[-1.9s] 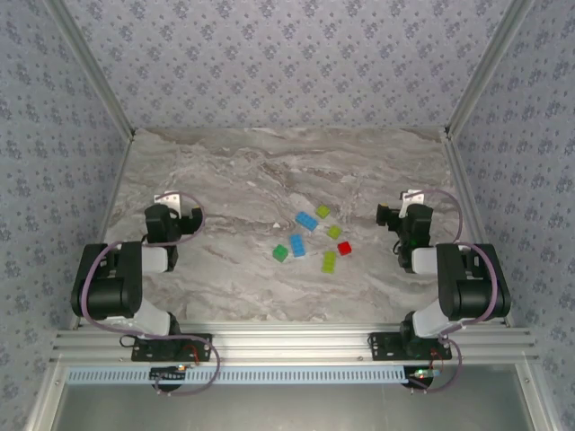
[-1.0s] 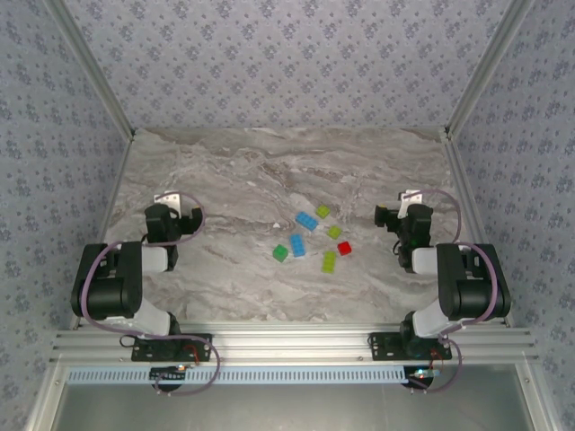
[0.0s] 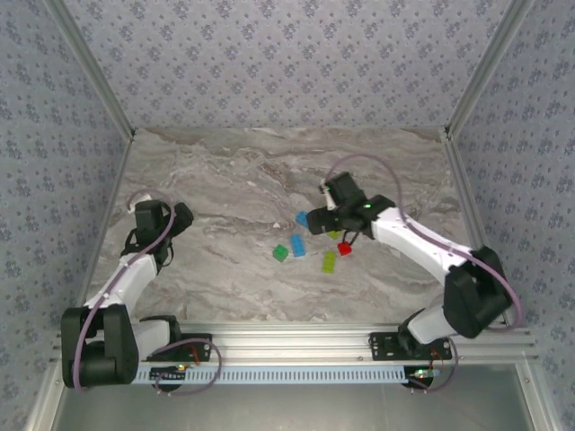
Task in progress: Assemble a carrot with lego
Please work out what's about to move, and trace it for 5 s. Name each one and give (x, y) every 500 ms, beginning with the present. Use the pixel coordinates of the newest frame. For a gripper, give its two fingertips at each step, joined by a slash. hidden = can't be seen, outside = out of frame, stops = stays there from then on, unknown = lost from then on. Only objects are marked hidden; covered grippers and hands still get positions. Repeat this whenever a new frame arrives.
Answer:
robot's right gripper: (314, 222)/(340, 215) (289, 236)/(311, 230) (288, 239)/(309, 233) (288, 241)/(308, 236) (287, 241)/(305, 235) (288, 244)/(306, 239) (292, 245)/(310, 241) (294, 246)/(310, 241) (295, 246)/(308, 240) (297, 243)/(305, 238) (284, 243)/(292, 238)

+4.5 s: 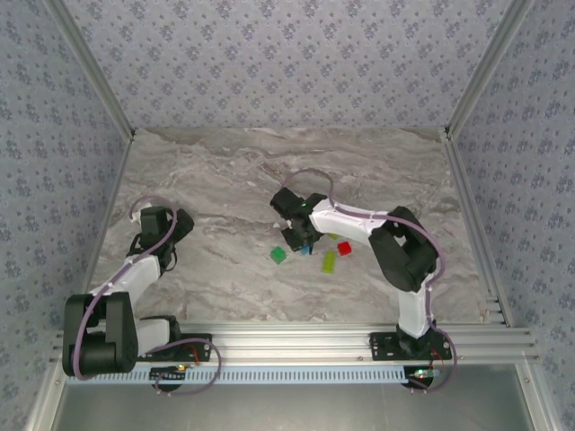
dark green square brick: (279, 255) (279, 255) (279, 255) (279, 255) (279, 255) (279, 255) (279, 254) (279, 247) (279, 239) (279, 234) (278, 233)
long blue brick: (302, 243) (294, 245) (285, 247) (281, 249) (280, 251) (280, 252) (279, 251) (279, 242) (279, 234) (279, 229) (279, 229)
robot's right gripper: (297, 243)/(306, 238) (283, 244)/(292, 238) (275, 248)/(283, 242) (275, 251)/(282, 245) (273, 253)/(281, 246) (273, 253)/(281, 247) (273, 254)/(281, 247) (274, 241)/(282, 235) (274, 224)/(282, 218) (275, 230)/(282, 224) (272, 232)/(284, 222)

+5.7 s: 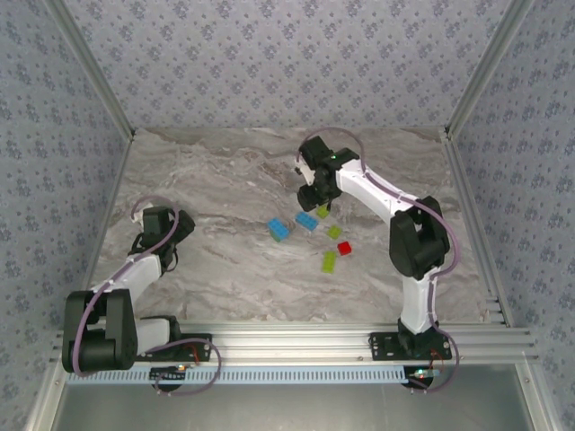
long blue brick: (306, 220) (307, 219) (309, 219) (305, 210) (294, 216) (284, 222) (279, 224) stops
robot's left gripper: (160, 238)/(182, 219) (160, 238)/(183, 219) (160, 238)/(183, 219) (160, 238)/(183, 219) (160, 238)/(183, 219) (163, 233)/(187, 216) (182, 226)/(208, 217) (190, 231)/(217, 229) (213, 238)/(237, 243) stops
robot's right gripper: (307, 205)/(321, 197) (300, 226)/(313, 215) (303, 223)/(310, 217) (297, 207)/(306, 202) (272, 220)/(280, 215) (273, 224)/(281, 218) (274, 226)/(282, 220) stops

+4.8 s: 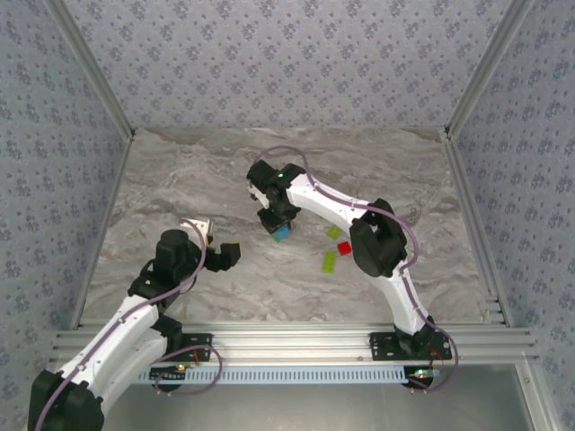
robot's right gripper: (273, 228)/(281, 223) (273, 229)/(281, 223) (275, 231)/(282, 226) (275, 228)/(283, 222) (278, 228)/(286, 222) (279, 236)/(286, 229) (276, 237)/(289, 223) (313, 215)/(334, 204) (340, 249)/(361, 243) (335, 249)/(356, 244) (335, 248)/(351, 245)

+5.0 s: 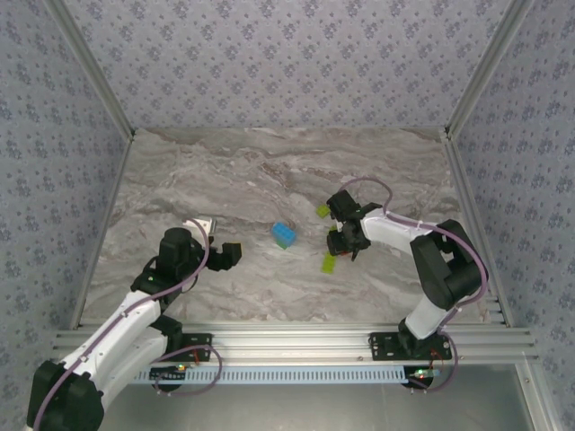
robot's right gripper: (335, 248)/(351, 245) (338, 247)/(348, 245) (320, 218)/(330, 215) (285, 223)/(293, 217) (280, 229)/(287, 222) (279, 231)/(286, 224) stops

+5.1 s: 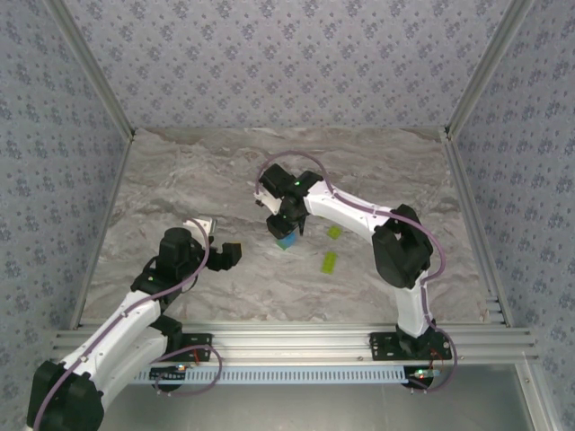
robot's right gripper: (278, 233)/(285, 227) (279, 236)/(286, 229) (278, 232)/(285, 225) (278, 223)/(285, 217) (278, 228)/(285, 222) (275, 232)/(287, 220) (277, 217)/(296, 204) (321, 246)/(344, 246) (321, 257)/(342, 259) (322, 259)/(338, 262) (327, 260)/(337, 262)

